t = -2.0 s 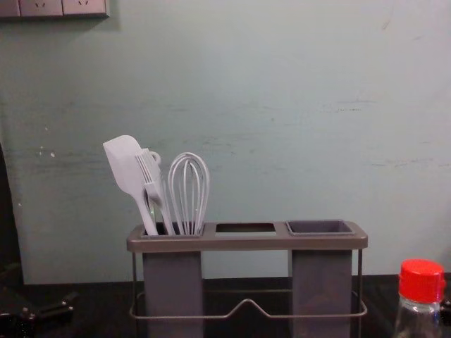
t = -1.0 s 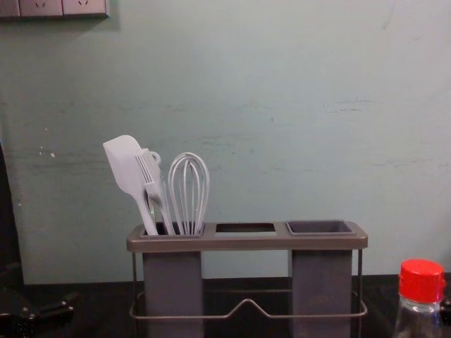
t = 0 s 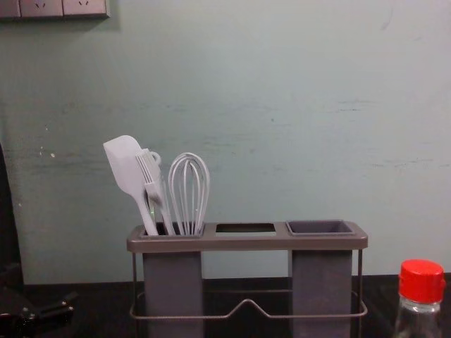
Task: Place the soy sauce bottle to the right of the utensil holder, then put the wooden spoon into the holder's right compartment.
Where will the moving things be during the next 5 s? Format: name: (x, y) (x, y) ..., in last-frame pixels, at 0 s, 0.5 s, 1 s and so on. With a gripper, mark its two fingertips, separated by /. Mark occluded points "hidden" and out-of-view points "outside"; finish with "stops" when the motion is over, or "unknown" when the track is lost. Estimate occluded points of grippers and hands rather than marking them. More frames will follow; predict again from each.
soy sauce bottle with red cap: (419, 310) (419, 310) (419, 310) (419, 310) (420, 310) (426, 309) (439, 303) (442, 296) (433, 287) (412, 283) (404, 285)
robot's right gripper: outside outside outside (392, 305)/(442, 264) (375, 291)/(415, 263) (398, 276)/(418, 262) (426, 256)/(445, 244) (434, 231)/outside (418, 219)/(435, 211) (393, 214)/(411, 207) (384, 219)/(402, 212)

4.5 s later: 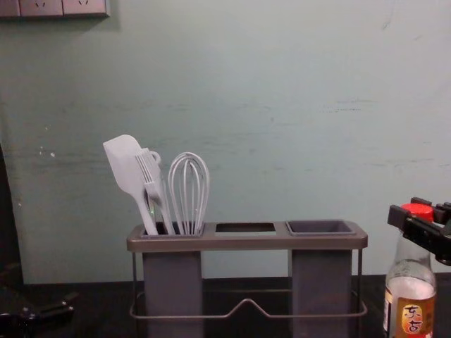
soy sauce bottle with red cap: (412, 283) (404, 285) (396, 287) stops
robot's right gripper: (393, 214)/(411, 207) (384, 219)/(402, 212) (379, 220)/(396, 213) (374, 198)/(411, 184) (341, 233)/(391, 207) (301, 317)/(353, 281) (300, 319)/(351, 284) outside/(348, 302) outside outside outside

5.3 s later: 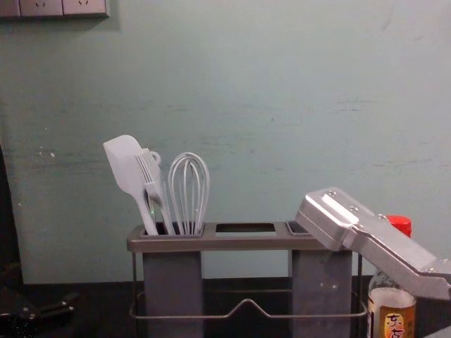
wooden spoon: hidden hidden hidden (331, 317) (395, 215) (416, 168) (413, 170) (399, 166) (343, 133) (320, 104) (319, 95)
robot's right gripper: outside outside outside outside/(337, 303) (337, 197)/(388, 172) (362, 153)/(417, 132) (360, 155)/(415, 134) (344, 151)/(399, 131) (276, 95)/(325, 78) (260, 49)/(309, 38) (277, 38)/(329, 33)

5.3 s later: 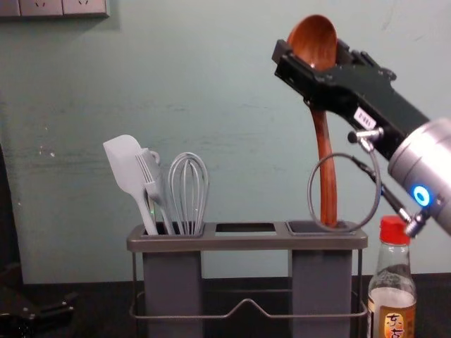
wooden spoon: (319, 106) (313, 144) (315, 176) (315, 200) (314, 216) (308, 239) (304, 237) stops
robot's right gripper: (280, 52)/(331, 48) (279, 90)/(328, 85) (283, 122)/(332, 117) (283, 150)/(333, 144) (285, 161)/(334, 154) (285, 132)/(346, 126) (312, 58)/(377, 52) (376, 37)/(440, 26) (429, 84)/outside (440, 182)/outside (425, 245)/outside

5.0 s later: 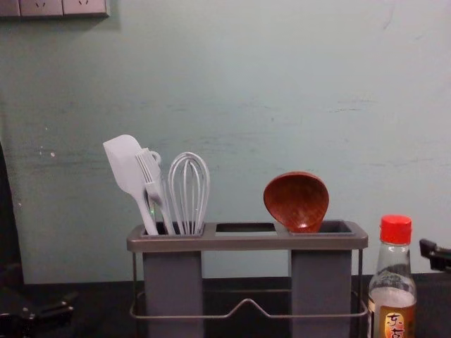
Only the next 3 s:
robot's right gripper: (425, 245)/outside (423, 267)/outside (442, 278)/outside stops

